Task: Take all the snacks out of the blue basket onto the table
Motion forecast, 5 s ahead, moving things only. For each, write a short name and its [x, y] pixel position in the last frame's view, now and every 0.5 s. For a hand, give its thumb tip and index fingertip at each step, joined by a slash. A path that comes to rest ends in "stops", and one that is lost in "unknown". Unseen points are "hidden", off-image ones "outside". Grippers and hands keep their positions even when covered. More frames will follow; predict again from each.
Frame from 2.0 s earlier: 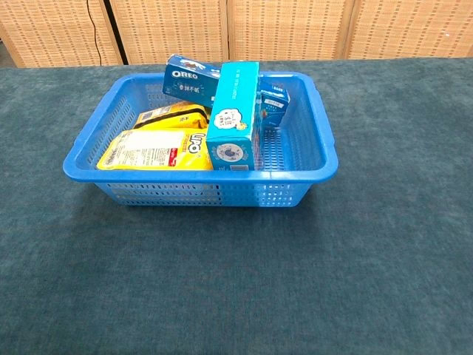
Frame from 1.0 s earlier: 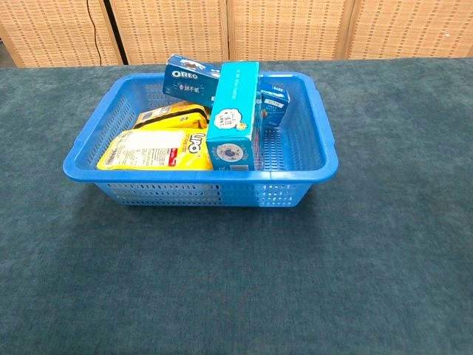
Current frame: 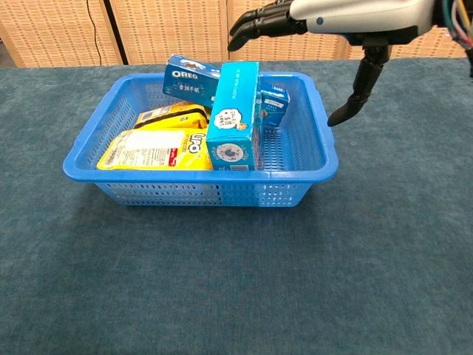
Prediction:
turquoise cookie box: [236, 127] [236, 127] [236, 127] [239, 117] [259, 69] [324, 8] [388, 49] [371, 103] stops
blue Oreo box: [225, 91] [225, 91] [225, 91] [225, 92] [227, 95] [232, 100] stops
left robot hand: outside outside outside outside outside outside outside outside outside [38, 66]/[78, 0] [138, 78]/[182, 0]
right robot hand: [330, 124]/[230, 49] [305, 126]/[211, 75] [287, 135]/[206, 101] [270, 136]/[210, 108] [259, 123]/[207, 96] outside [403, 48]/[371, 0] [387, 79]/[333, 0] outside outside outside

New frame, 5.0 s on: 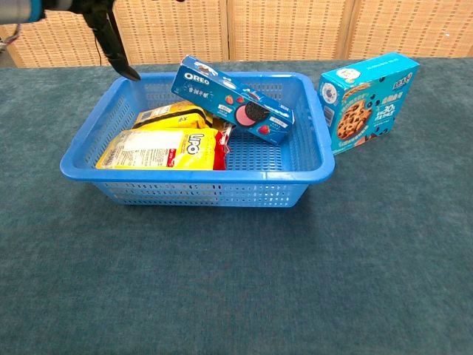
blue Oreo box: [232, 100] [234, 100] [233, 99] [217, 68] [131, 19] [59, 97] [53, 120] [53, 124] stops
left robot hand: [138, 78]/[182, 0] [185, 104]/[220, 41] [188, 100]/[208, 68] [172, 71]/[187, 43] [85, 19]/[103, 9] [32, 91]/[43, 54] [57, 83]/[80, 13] [117, 104]/[148, 30] [150, 126]/[176, 59] [156, 128]/[180, 79] [164, 132]/[186, 87]

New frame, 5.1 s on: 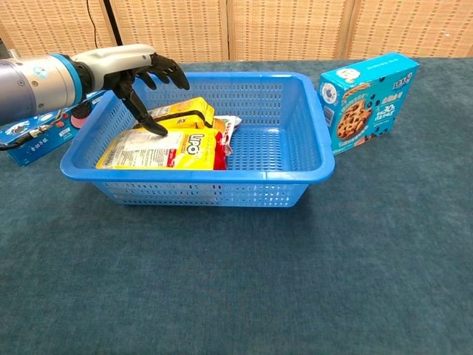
yellow pack with black stripe: [173, 122] [173, 122] [174, 123] [170, 112] [139, 70] [55, 84] [18, 145] [21, 168] [21, 173] stops
left robot hand: [166, 133]/[188, 88] [174, 133]/[192, 97] [178, 134]/[194, 102] [174, 122]/[189, 89] [145, 74]/[158, 35] [55, 87]/[73, 51] [8, 144]/[43, 101] [39, 118]/[90, 34] [113, 149]/[169, 74] [150, 171]/[199, 111] [162, 170]/[199, 121]

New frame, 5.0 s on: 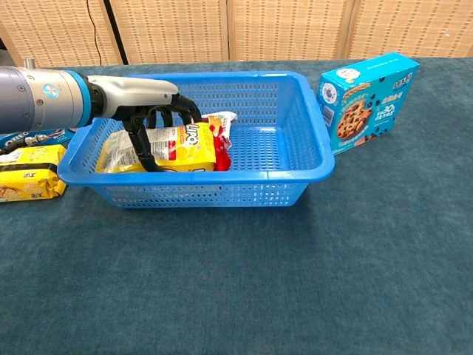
yellow and red Lipo bag: [161, 155] [133, 127] [44, 103] [2, 159] [6, 220] [1, 231] stops
small white snack packet: [210, 132] [208, 134] [208, 142] [208, 144] [208, 144] [208, 144] [208, 144] [208, 144] [208, 149] [190, 81] [114, 68]
left robot hand: [162, 172]/[200, 124] [130, 141]/[162, 81] [27, 123]/[69, 44] outside outside [23, 133]/[86, 31] [128, 134]/[177, 55] [194, 163]/[232, 103] [198, 167]/[224, 131] [181, 100]/[205, 62] [106, 84]/[123, 40]

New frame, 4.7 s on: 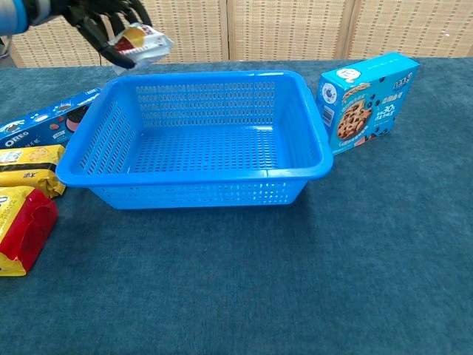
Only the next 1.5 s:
small white snack packet: [140, 47] [92, 86] [87, 130] [96, 148]
left robot hand: [133, 66]/[151, 27] [83, 99]/[99, 51] [44, 93]/[57, 30] outside

